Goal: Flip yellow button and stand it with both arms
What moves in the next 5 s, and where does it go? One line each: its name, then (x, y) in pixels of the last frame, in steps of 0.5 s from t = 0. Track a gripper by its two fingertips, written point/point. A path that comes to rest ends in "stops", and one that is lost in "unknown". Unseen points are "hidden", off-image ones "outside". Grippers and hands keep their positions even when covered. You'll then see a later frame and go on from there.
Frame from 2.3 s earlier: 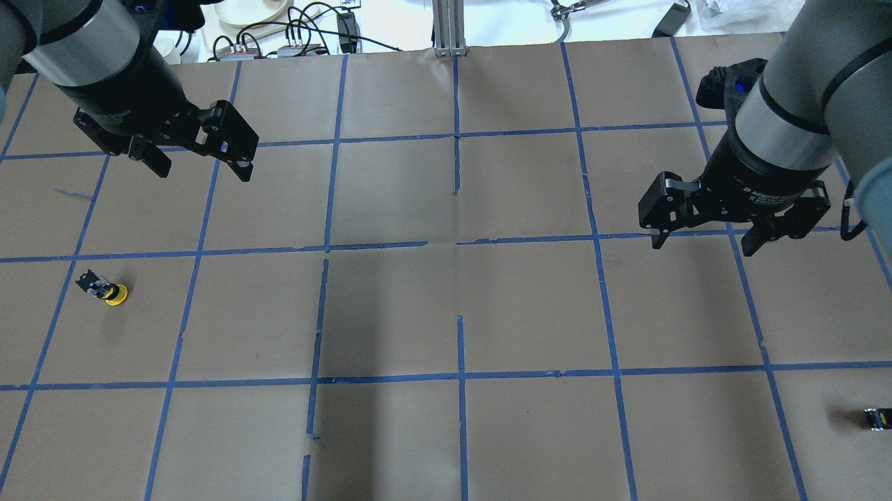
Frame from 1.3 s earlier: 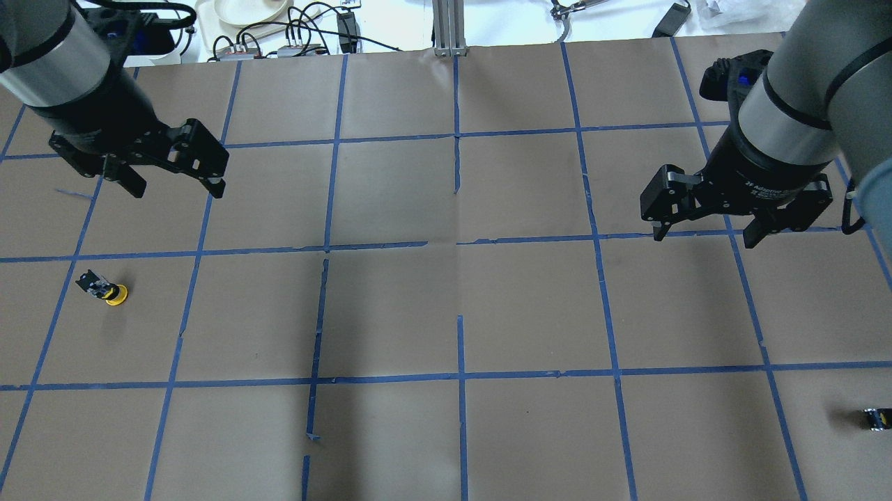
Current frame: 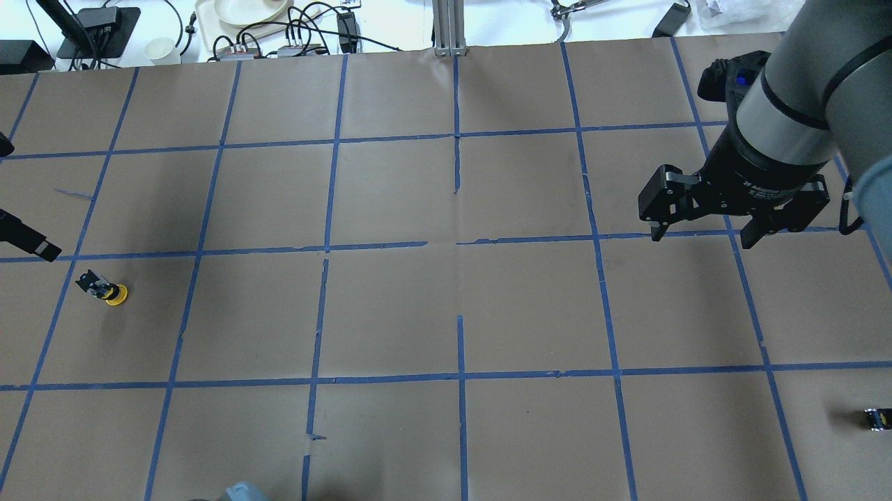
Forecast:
yellow push button: (103, 289) (103, 289) (103, 289) (103, 289) (103, 289) (103, 289) (103, 289) (103, 286) (133, 270) (218, 241) (324, 198)
robot's left gripper: (14, 234)/(52, 254) (37, 237)/(69, 265) (57, 244)/(85, 275) (66, 261)/(95, 290) (76, 275)/(106, 301) (80, 269)/(110, 293) (81, 268)/(108, 290) (88, 272)/(102, 283) (105, 259)/(119, 270) (200, 230)/(213, 236) (310, 193)/(320, 191)
robot's right gripper: (660, 235)/(742, 242) (659, 234)/(742, 241) (660, 235)/(742, 242) (661, 235)/(744, 242) (659, 235)/(742, 242) (659, 236)/(742, 243) (661, 240)/(743, 246) (660, 230)/(743, 236) (659, 227)/(741, 238) (631, 216)/(707, 245) (588, 183)/(644, 238)

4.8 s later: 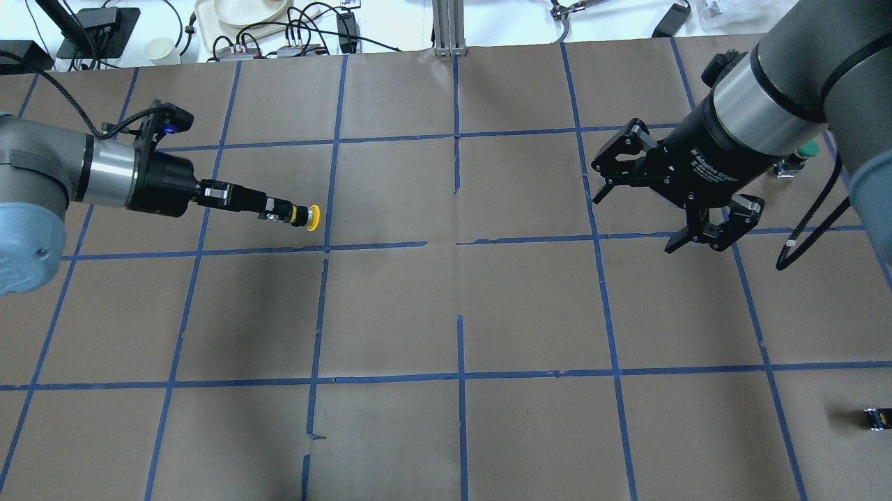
yellow push button: (291, 214) (380, 170) (434, 139) (446, 121) (445, 112) (445, 107) (445, 107) (445, 107) (445, 106) (452, 104) (484, 97)
robot's left gripper: (276, 206)/(287, 207) (370, 167)/(378, 158) (424, 143)/(427, 128) (436, 126)/(436, 107) (436, 117)/(434, 98) (436, 113)/(433, 92) (436, 114)/(433, 93) (436, 115)/(433, 94) (436, 116)/(434, 96) (431, 128)/(426, 89) (420, 154)/(425, 111)
robot's right gripper: (602, 200)/(667, 245) (570, 144)/(611, 215) (539, 92)/(564, 178) (523, 64)/(540, 155) (483, 74)/(502, 162) (464, 57)/(481, 147) (462, 57)/(476, 141) (458, 77)/(467, 130) (458, 83)/(464, 123) (460, 83)/(467, 123) (500, 73)/(506, 111)

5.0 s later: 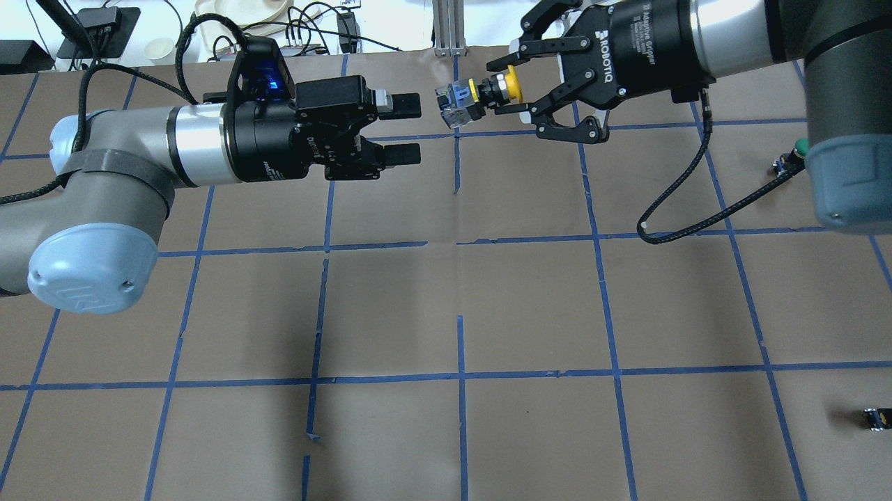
yellow push button: (478, 96) (565, 109) (652, 168) (727, 219) (803, 246) (849, 256) (865, 258) (865, 263) (859, 265) (851, 266) (844, 270)
robot's left gripper: (422, 151)/(424, 107) (374, 162)/(406, 124) (293, 187)/(346, 166) (207, 170)/(276, 168) (181, 164)/(252, 168) (152, 166)/(224, 173) (151, 163)/(223, 170) (152, 164)/(224, 169) (167, 167)/(239, 170) (189, 155)/(261, 161) (171, 159)/(244, 164)
robot's right gripper: (493, 74)/(499, 113) (576, 84)/(585, 118) (652, 145)/(670, 169) (710, 203)/(736, 212) (799, 236)/(822, 230) (860, 261)/(874, 245) (872, 264)/(881, 245) (868, 270)/(874, 249) (865, 268)/(870, 247) (855, 274)/(857, 252) (850, 279)/(851, 257)

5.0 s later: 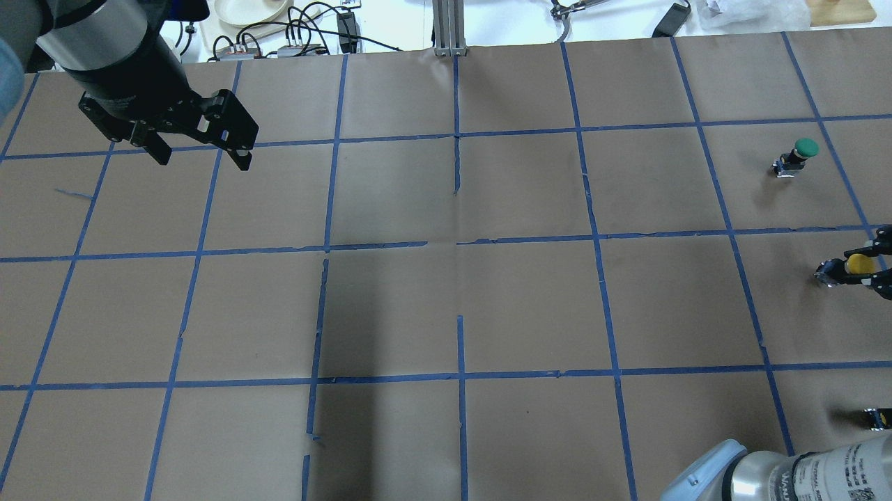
robot's right gripper: (850, 278)/(852, 257) (847, 283)/(848, 261) (853, 293)/(858, 250) (887, 277)/outside outside (816, 209)/(884, 218) (734, 202)/(812, 223) (681, 186)/(767, 209) (642, 212)/(727, 233) (649, 219)/(733, 236) (658, 214)/(744, 231)

